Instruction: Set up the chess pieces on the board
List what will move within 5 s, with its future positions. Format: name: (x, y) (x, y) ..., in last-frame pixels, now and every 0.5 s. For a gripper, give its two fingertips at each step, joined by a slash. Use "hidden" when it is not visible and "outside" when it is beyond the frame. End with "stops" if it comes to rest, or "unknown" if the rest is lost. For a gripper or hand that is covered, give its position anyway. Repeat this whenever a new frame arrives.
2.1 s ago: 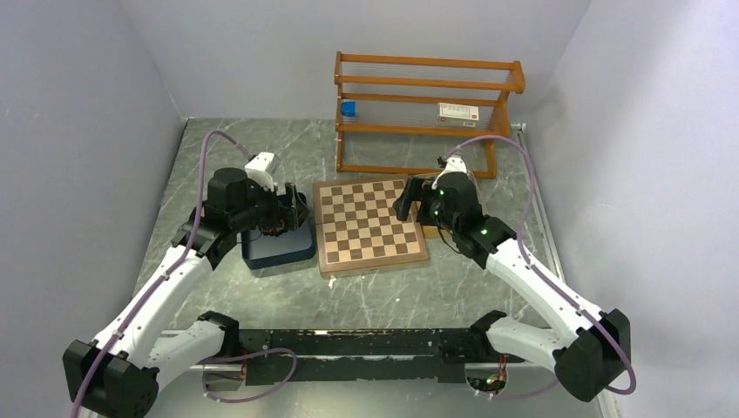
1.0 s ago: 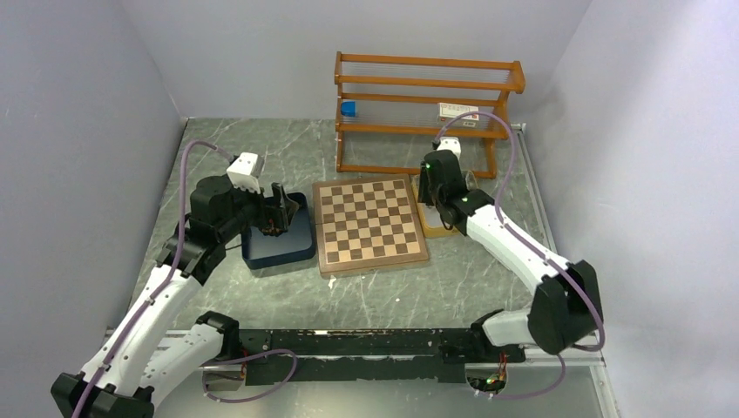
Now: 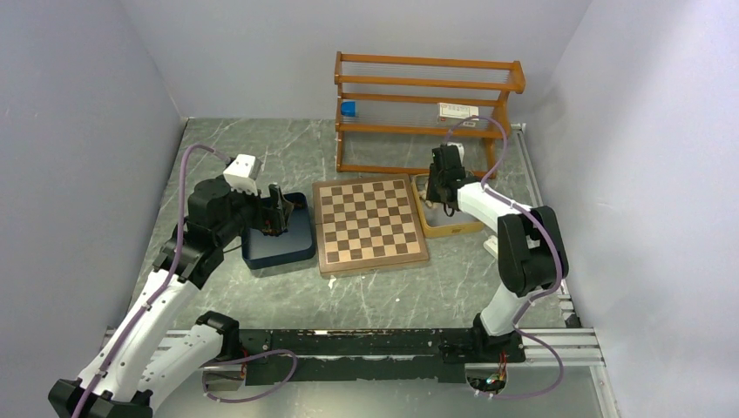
light wooden chess piece: (428, 202) (428, 202) (428, 202) hidden hidden hidden hidden hidden (378, 184) stops
robot's right gripper: (432, 194)/(442, 195) (434, 195)/(441, 196) (438, 195)/(440, 195) (434, 176)/(436, 177) (395, 168)/(397, 168) (376, 178)/(378, 178) (377, 176)/(379, 175) (376, 176)/(380, 175) (369, 171)/(388, 168) (419, 160)/(429, 160) (439, 178)/(445, 179)

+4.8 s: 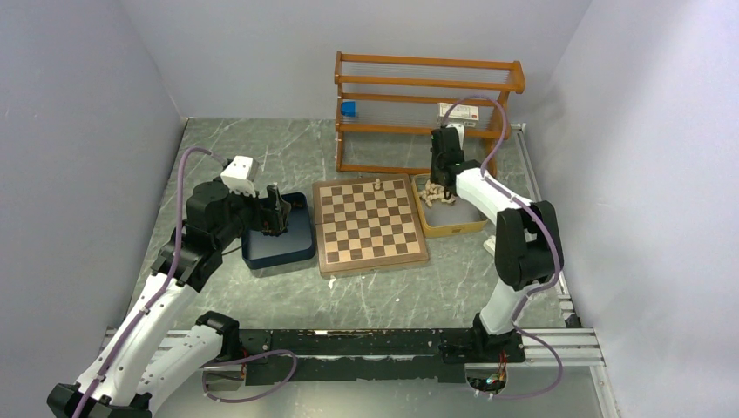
robot's right gripper: (439, 175)/(446, 175) (431, 181)/(438, 182) (428, 185)/(435, 185) (428, 185)/(434, 185) (424, 183)/(432, 183) (424, 186)/(432, 186) (427, 186)/(431, 186) (424, 167)/(428, 167) (374, 158)/(377, 158) (333, 179)/(336, 177) (325, 186)/(329, 185)

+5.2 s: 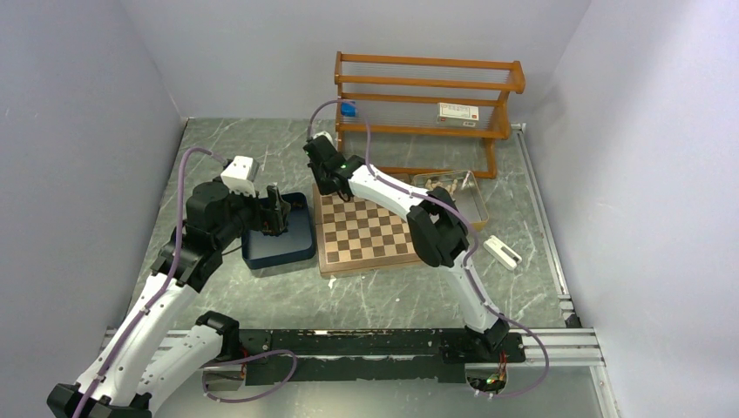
light wooden chess piece: hidden hidden hidden hidden hidden hidden hidden (445, 194) (445, 194) (445, 194) (434, 181)
robot's right gripper: (325, 188)/(328, 186) (324, 187)/(328, 186) (322, 190)/(331, 187) (325, 190)/(341, 184) (391, 170)/(399, 169) (446, 179)/(454, 180) (445, 182)/(455, 180) (441, 183)/(451, 178) (441, 187)/(449, 183) stops

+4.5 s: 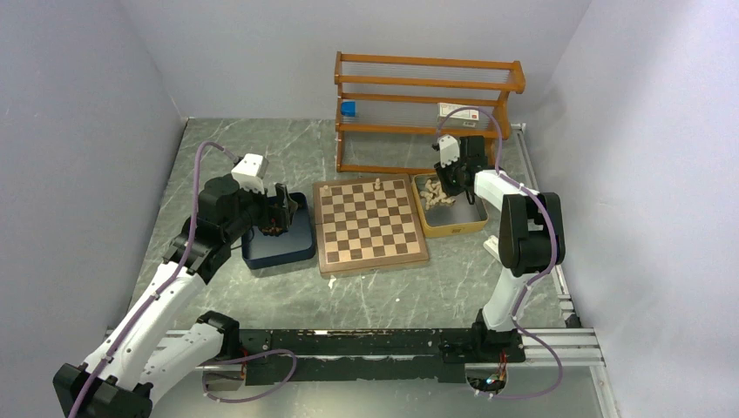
light wooden chess piece: (445, 194) (433, 180) (421, 166) (388, 157) (363, 169) (342, 184) (337, 188) stops
robot's right gripper: (443, 189)/(448, 187) (447, 185)/(449, 184) (441, 160)/(443, 159) (388, 148)/(390, 147) (351, 168)/(354, 168) (336, 183)/(338, 182) stops

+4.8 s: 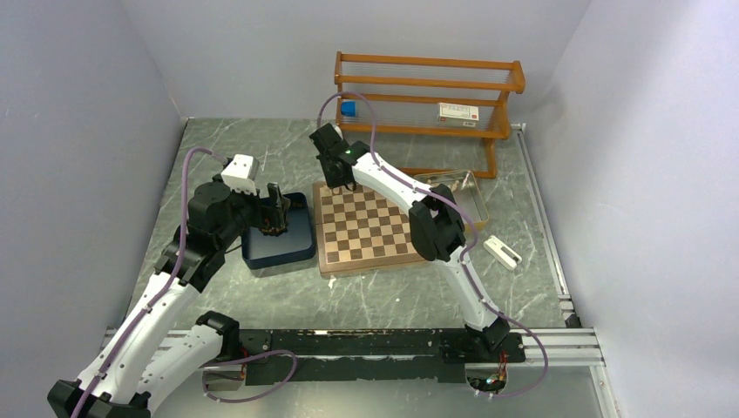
robot's right gripper: (335, 185)/(338, 184) (334, 186)/(339, 185) (335, 189)/(343, 186) (335, 178)/(344, 175) (354, 193)/(362, 191) (434, 178)/(443, 179) (448, 179)/(455, 180) (446, 182)/(453, 183) (446, 184)/(453, 184) (448, 186)/(451, 187) (448, 174)/(451, 175)

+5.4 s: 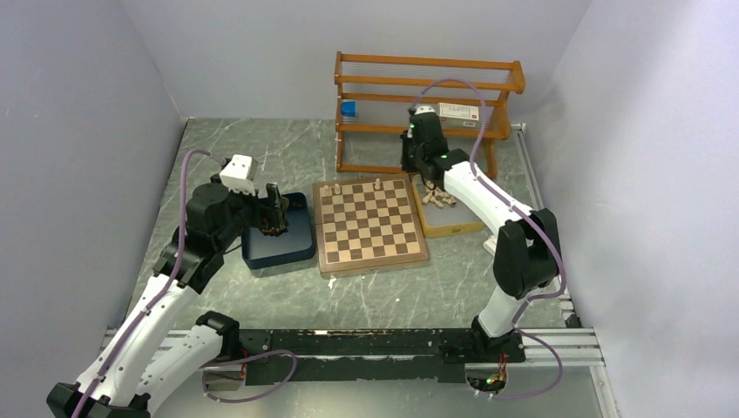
robot's right gripper: (403, 161)/(406, 161) (346, 179)/(349, 178) (323, 196)/(326, 194) (325, 200)/(328, 198) (324, 200)/(327, 199) (327, 199)/(330, 198) (326, 197)/(329, 196) (325, 197)/(329, 196) (324, 198)/(331, 196) (333, 191)/(342, 188) (403, 163)/(410, 163)

